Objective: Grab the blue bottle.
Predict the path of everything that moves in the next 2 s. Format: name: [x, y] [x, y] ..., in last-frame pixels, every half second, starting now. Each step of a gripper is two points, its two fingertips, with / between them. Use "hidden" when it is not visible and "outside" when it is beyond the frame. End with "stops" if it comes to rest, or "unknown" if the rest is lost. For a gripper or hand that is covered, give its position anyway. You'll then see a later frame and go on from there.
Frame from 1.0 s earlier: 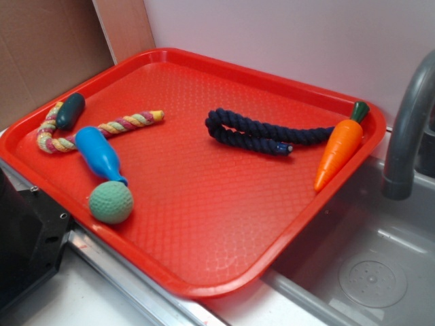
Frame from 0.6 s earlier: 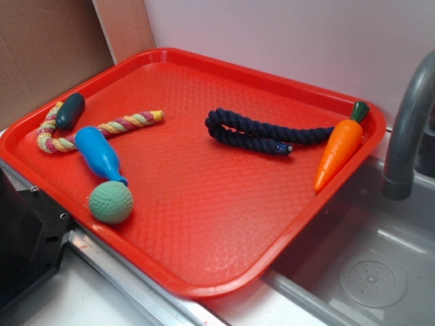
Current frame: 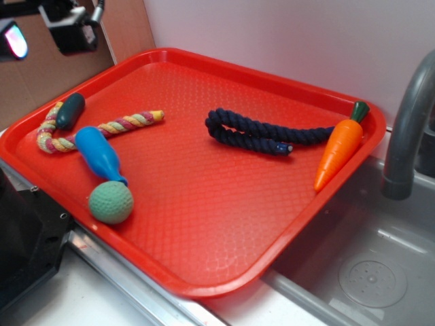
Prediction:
blue plastic bottle: [99, 155] [99, 155] [99, 156] [90, 137] [62, 72]
green dimpled ball: [111, 202] [111, 202] [109, 203] [110, 195] [131, 172]
black robot gripper: [15, 58]/[67, 53] [49, 112]/[101, 97] [66, 151]/[115, 140] [66, 141]/[111, 136] [48, 66]/[89, 71]

